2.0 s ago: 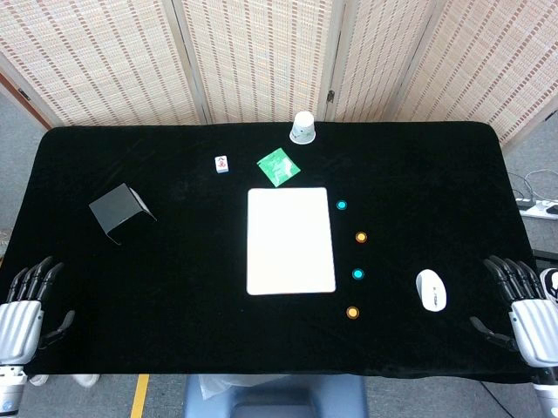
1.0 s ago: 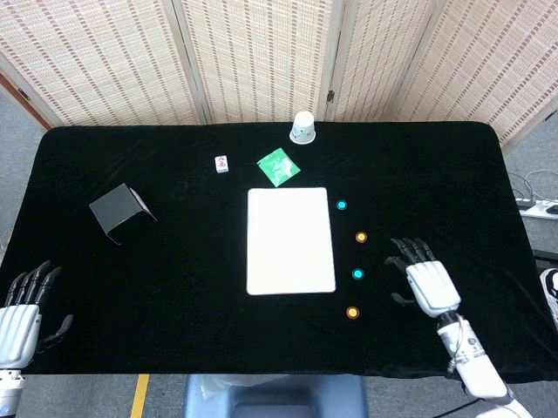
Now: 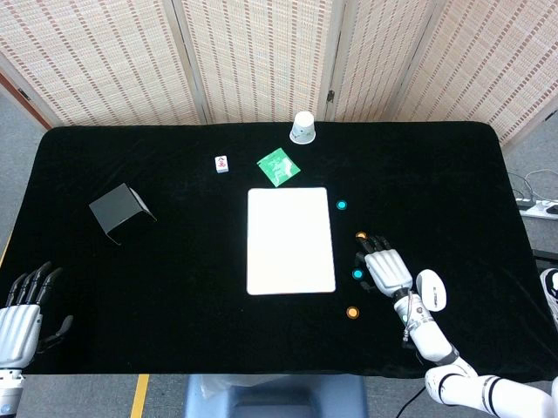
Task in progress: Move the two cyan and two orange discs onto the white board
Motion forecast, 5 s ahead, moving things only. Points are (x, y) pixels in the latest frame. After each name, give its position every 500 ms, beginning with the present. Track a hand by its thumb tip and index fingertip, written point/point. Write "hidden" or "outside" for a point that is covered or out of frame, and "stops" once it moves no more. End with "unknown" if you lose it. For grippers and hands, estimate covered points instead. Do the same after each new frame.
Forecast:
cyan disc: (357, 274) (356, 273) (358, 273) (337, 271) (305, 272) (288, 278) stops
right robot hand: (362, 283)/(357, 265) (357, 279)/(353, 266) (360, 280)/(356, 266) (339, 277)/(334, 265) (309, 276)/(299, 257) (297, 278)/(278, 243) (345, 226)/(338, 198) (353, 212)/(349, 189) (345, 213)/(343, 194) (343, 212)/(341, 199) (342, 211)/(340, 199)

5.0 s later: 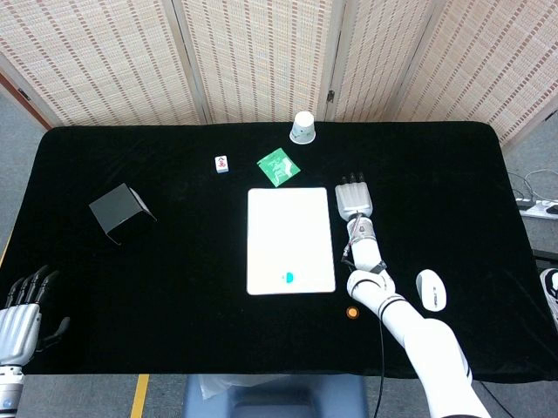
cyan disc: hidden (335, 206) (316, 246) (310, 274) (303, 277) stops
right robot hand: (342, 211)/(340, 199) (337, 212)/(331, 199) (320, 253)/(312, 240) (315, 280)/(304, 269) (307, 283)/(296, 272) (307, 282)/(296, 270) (315, 279)/(298, 259) (352, 302)/(337, 280) (361, 317)/(349, 299) (359, 320)/(348, 302) (356, 317)/(345, 301)

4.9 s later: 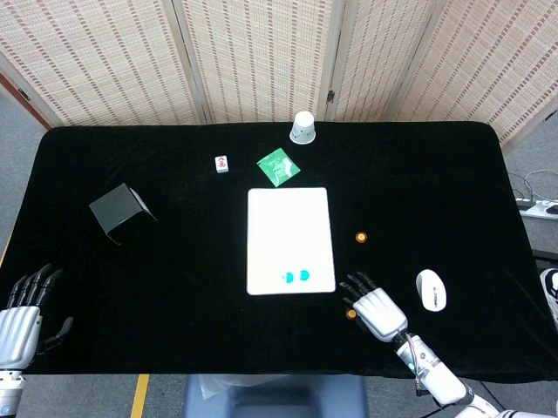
orange disc: (351, 314) (339, 296) (306, 257) (289, 246) (282, 242) stops
orange disc: (361, 237) (361, 237) (361, 237) (361, 237) (361, 237) (361, 237) (361, 237) (361, 237) (362, 237) (343, 237) (308, 239)
right robot hand: (357, 320)/(346, 303) (344, 302)/(334, 286) (310, 264)/(301, 250) (293, 250)/(283, 231) (307, 236)/(296, 214) (349, 237)/(341, 215) (367, 244)/(361, 226) (364, 245)/(359, 230) (364, 244)/(358, 230) (346, 244)/(340, 231) (311, 246)/(304, 234)

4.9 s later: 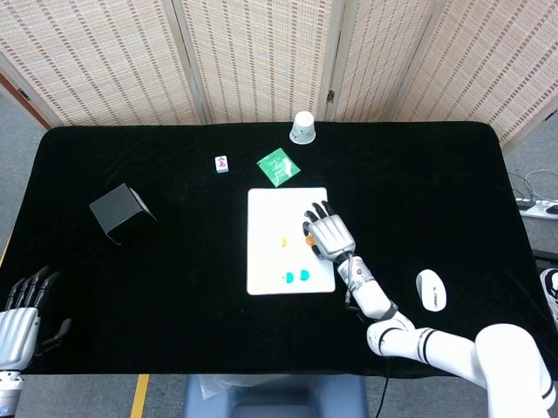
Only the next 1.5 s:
orange disc: (310, 239) (299, 239) stops
right robot hand: (313, 246)/(306, 234) (303, 246)/(296, 234) (299, 246)/(291, 234) (308, 238)/(297, 217)

